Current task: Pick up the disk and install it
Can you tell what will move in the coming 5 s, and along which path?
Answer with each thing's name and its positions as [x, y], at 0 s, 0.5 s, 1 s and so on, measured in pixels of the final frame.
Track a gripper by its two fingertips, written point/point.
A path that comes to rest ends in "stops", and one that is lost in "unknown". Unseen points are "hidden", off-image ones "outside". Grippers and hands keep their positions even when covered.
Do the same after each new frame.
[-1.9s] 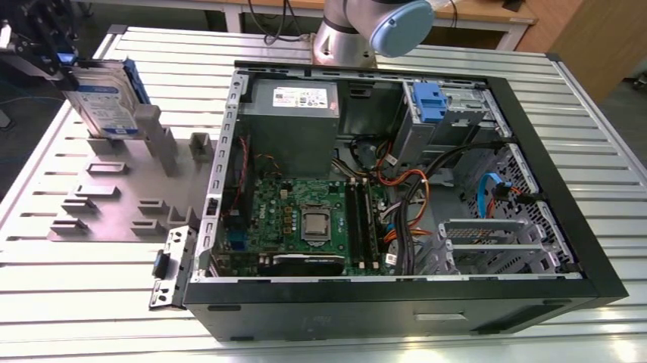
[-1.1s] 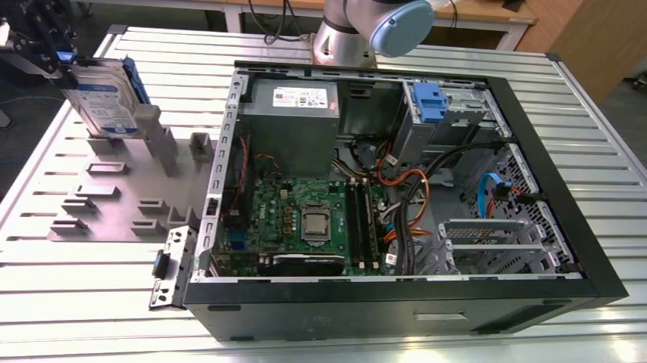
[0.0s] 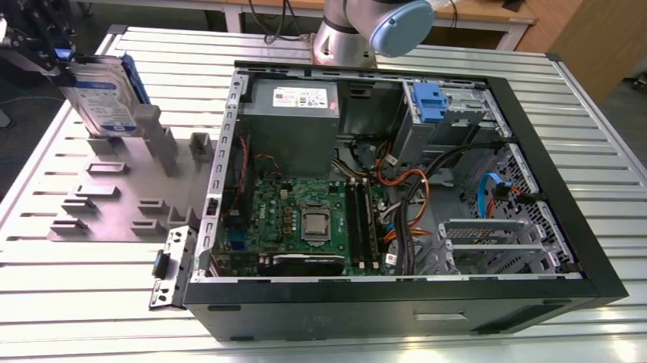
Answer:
hard drive in blue caddy: [104, 95] [103, 93] [103, 91] [102, 89] [101, 87] [101, 86] [100, 84] [99, 81] stops
gripper: [78, 74]/[70, 86] [76, 71]/[68, 83] [74, 67]/[66, 79] [73, 65]/[65, 78] [73, 65]/[64, 77] [72, 63]/[63, 75] [71, 63]/[63, 75] [68, 57]/[60, 70] stops

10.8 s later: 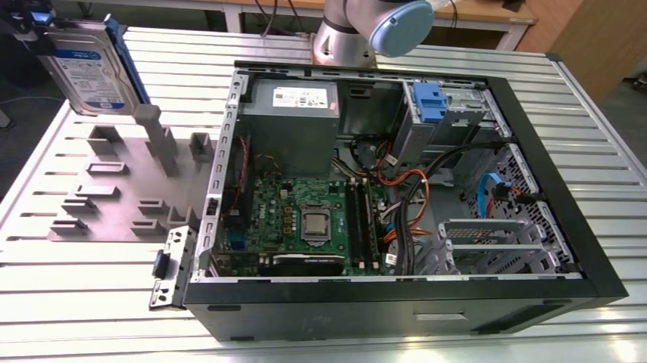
hard drive in blue caddy: [93, 68] [92, 66] [92, 64] [90, 62] [89, 59] [88, 58] [88, 55] [87, 54] stops
gripper: [60, 43]/[50, 55] [58, 41]/[49, 53] [57, 39]/[48, 51] [56, 36]/[46, 49] [54, 34]/[45, 46] [53, 32]/[43, 44] [52, 29]/[42, 42] [50, 27]/[41, 39] stops

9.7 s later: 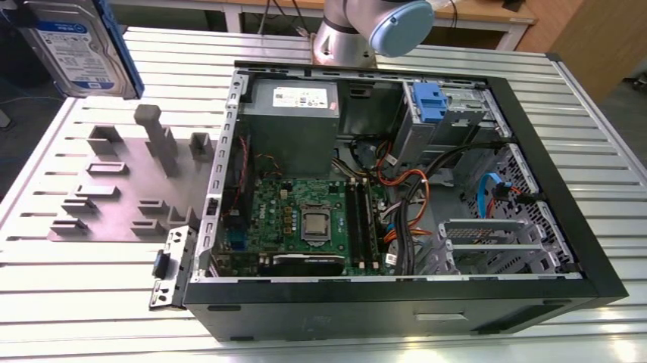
hard drive in blue caddy: [83, 44] [82, 43] [82, 42] [82, 41] [81, 40] [80, 39] [80, 38] [79, 36] [78, 34] [77, 32] [76, 29]
gripper: [44, 16]/[33, 28] [43, 15]/[32, 27] [42, 13]/[32, 25] [42, 12]/[31, 24] [41, 11]/[30, 23] [40, 9]/[29, 21] [39, 8]/[28, 20] [38, 6]/[27, 18] [36, 3]/[25, 15] [35, 0]/[23, 12] outside/[21, 9]

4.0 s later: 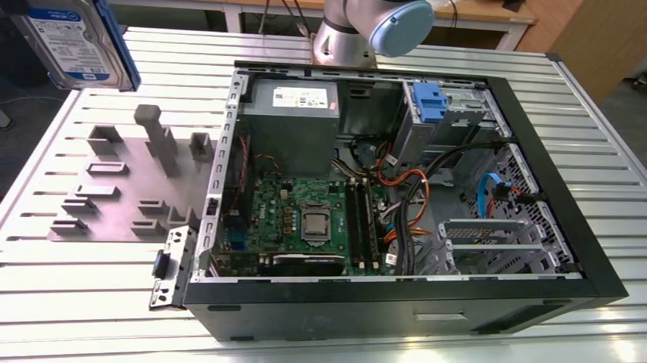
hard drive in blue caddy: [78, 34] [77, 32] [76, 29] [75, 27] [74, 24] [73, 21] [71, 19] [70, 16] [69, 13] [67, 11] [66, 8]
gripper: [36, 3]/[25, 15] [35, 0]/[23, 12] outside/[21, 9] outside/[19, 6] outside/[17, 3] outside outside outside outside outside outside

